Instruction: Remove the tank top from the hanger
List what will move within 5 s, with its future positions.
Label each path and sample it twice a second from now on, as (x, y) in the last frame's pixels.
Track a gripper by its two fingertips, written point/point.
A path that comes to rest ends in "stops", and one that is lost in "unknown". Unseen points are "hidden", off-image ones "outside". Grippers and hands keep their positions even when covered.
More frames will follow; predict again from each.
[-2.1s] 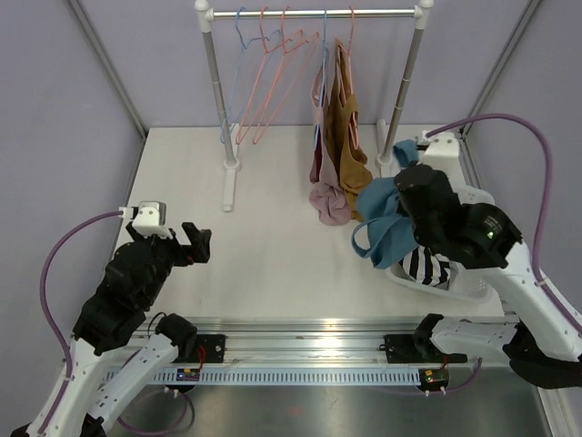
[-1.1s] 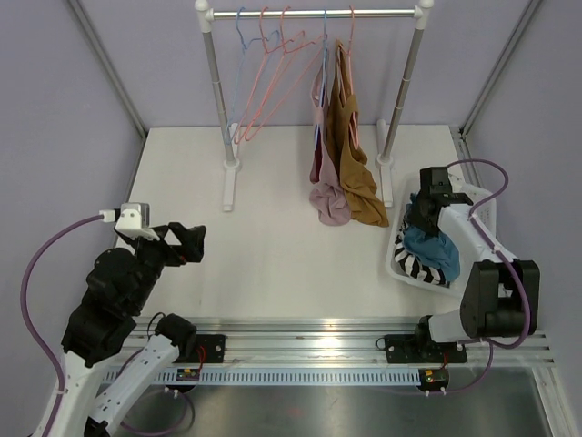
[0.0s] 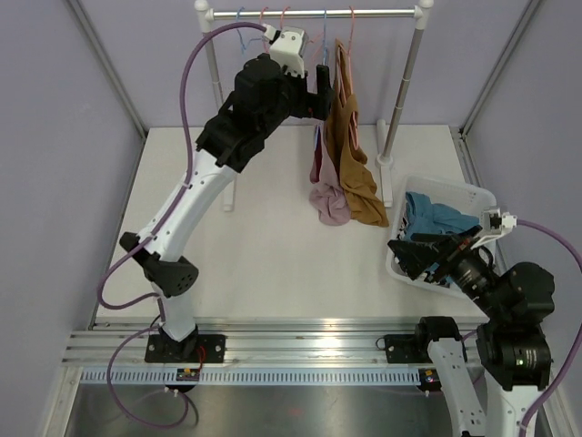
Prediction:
pink tank top: (326, 160) (325, 154) (324, 153) (313, 146) (297, 176) (281, 218) (266, 254) (266, 254) (272, 252) (279, 246) (284, 244)
blue hanger: (321, 84) (316, 81) (313, 80) (299, 76) (282, 123) (265, 185) (250, 239) (248, 241) (246, 245) (260, 232) (264, 231)
robot's left gripper: (295, 84)/(331, 91) (315, 84)/(325, 86) (316, 80)/(316, 80) (304, 73)/(304, 73) (276, 87)/(276, 87) (243, 212)/(243, 212) (244, 242)/(244, 242) (243, 245)/(244, 245) (242, 251)/(242, 251) (261, 239)/(261, 239) (257, 241)/(257, 241)
robot's right gripper: (392, 239)/(413, 233) (387, 265)/(402, 256) (386, 266)/(399, 257) (384, 265)/(398, 256) (380, 240)/(397, 235) (353, 219)/(360, 218) (288, 220)/(306, 212) (301, 209)/(302, 209) (335, 196)/(335, 196) (336, 191)/(336, 191) (350, 192)/(350, 192)

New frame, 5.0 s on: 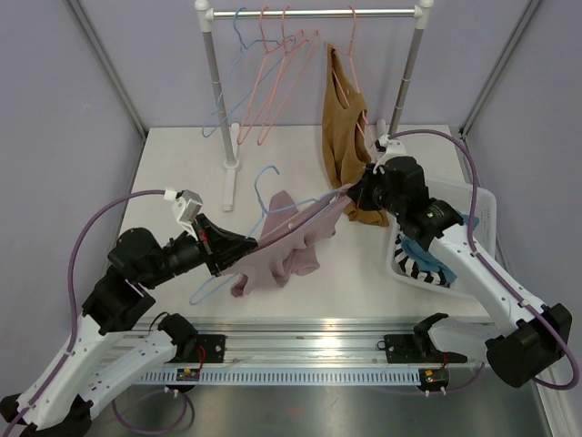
pink tank top: (285, 244) (296, 250) (319, 264) (333, 273) (335, 274) (335, 274) (335, 274) (335, 274) (335, 273) (336, 268) (367, 249)
blue hanger: (265, 231) (271, 204) (274, 154) (279, 125) (288, 121) (294, 72) (299, 71) (299, 73) stops
robot's left gripper: (257, 241)/(257, 241) (257, 227)/(257, 227) (293, 159)/(293, 159) (264, 167)/(264, 167) (292, 125)/(292, 125) (299, 79)/(299, 79) (301, 70)/(301, 70) (302, 81)/(303, 81) (267, 79)/(301, 77) (217, 164)/(247, 172) (185, 232)/(218, 238)
robot's right gripper: (351, 192)/(351, 192) (334, 208)/(334, 208) (346, 219)/(346, 219) (337, 252)/(357, 241) (347, 248)/(372, 236) (354, 252)/(378, 239) (352, 261)/(374, 246) (346, 259)/(369, 250) (328, 265)/(356, 260) (329, 273)/(337, 271) (348, 222)/(351, 222)

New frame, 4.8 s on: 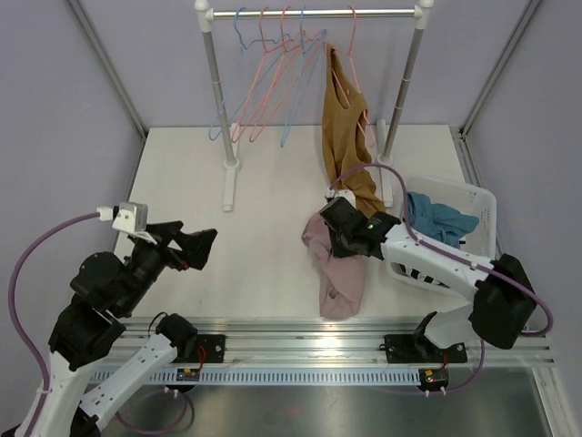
blue tank top: (435, 231) (431, 238) (426, 240) stops
pink tank top: (337, 265) (432, 215) (433, 249) (435, 244) (440, 238) stops
brown tank top: (349, 146) (349, 146) (349, 146) (349, 146) (349, 146) (349, 146) (350, 151) (349, 150) (348, 147) (348, 146) (352, 133)
pink hanger: (351, 84) (351, 84) (351, 84) (351, 84) (351, 84) (351, 84) (348, 82) (349, 82) (350, 83) (352, 82) (360, 74)
robot's left gripper: (183, 222)/(215, 229) (181, 239)/(214, 243) (180, 237)/(213, 241) (180, 237)/(213, 240) (177, 236)/(210, 237) (187, 235)/(220, 238) (191, 236)/(224, 240) stops
robot's right gripper: (337, 250)/(340, 250) (444, 188)/(449, 189) (433, 234)/(437, 235) (430, 211)/(460, 229) (398, 130)/(429, 143) (362, 82)/(382, 83) (352, 85)/(368, 85) (338, 78)/(355, 78) (343, 77)/(356, 76) (350, 81)/(350, 81) (355, 66)/(355, 66)

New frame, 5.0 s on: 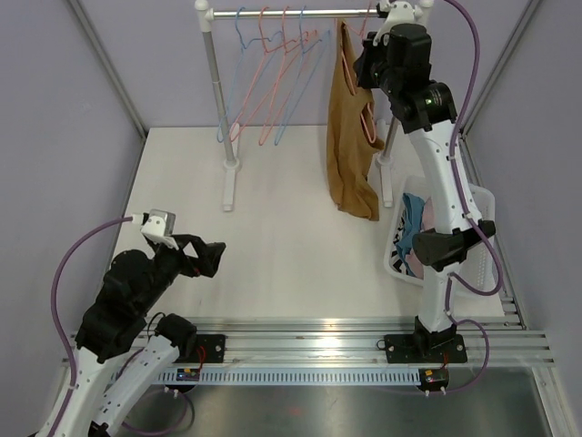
brown tank top: (352, 132) (353, 159) (354, 216) (345, 227) (332, 232) (321, 241) (325, 257) (314, 262) stops
pink hanger: (361, 73) (366, 116) (370, 182) (365, 203) (358, 215) (347, 204) (346, 136) (398, 126) (394, 97) (394, 76) (387, 76)
robot's left gripper: (192, 236)/(224, 243) (189, 186)/(222, 192) (265, 145)/(300, 159) (301, 162)/(306, 164) (254, 165)/(254, 165) (257, 193)/(257, 193) (275, 232)/(275, 232) (247, 232)/(250, 232) (215, 227)/(248, 230) (211, 235)/(244, 240) (223, 237)/(255, 242)
robot's right gripper: (356, 65)/(356, 65) (364, 116)/(364, 116) (369, 183)/(369, 183) (372, 204)/(372, 204) (359, 220)/(359, 220) (348, 218)/(348, 218) (353, 153)/(353, 153) (403, 150)/(403, 150) (387, 96)/(387, 96) (390, 75)/(390, 75) (368, 91)/(399, 93)

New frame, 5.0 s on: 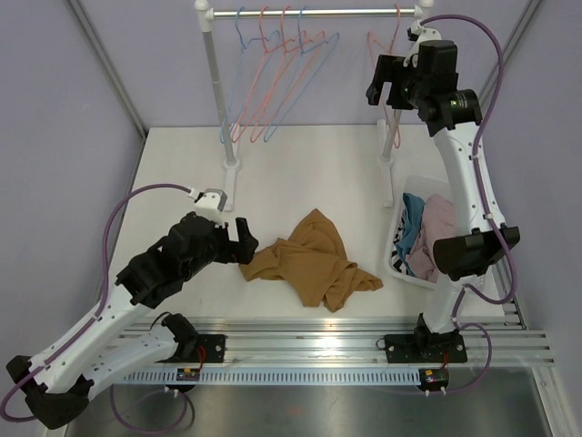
brown tank top: (313, 263) (313, 263) (321, 263) (346, 252) (391, 228) (442, 226) (448, 232) (444, 233) stops
robot's left gripper: (225, 237)/(257, 241) (277, 246)/(307, 258) (302, 264)/(325, 277) (321, 261)/(322, 261) (379, 217)/(380, 218) (457, 205)/(458, 205) (434, 229)/(437, 230) (416, 191)/(445, 208) (252, 156)/(291, 159) (136, 217)/(176, 208) (109, 258)/(151, 251)
robot's right gripper: (369, 93)/(401, 96) (396, 160)/(432, 159) (414, 224)/(447, 213) (419, 234)/(452, 221) (449, 242)/(485, 232) (481, 260)/(516, 249) (471, 261)/(505, 252) (459, 248)/(495, 243) (435, 225)/(475, 229) (438, 229)/(480, 234) (437, 241)/(479, 242)

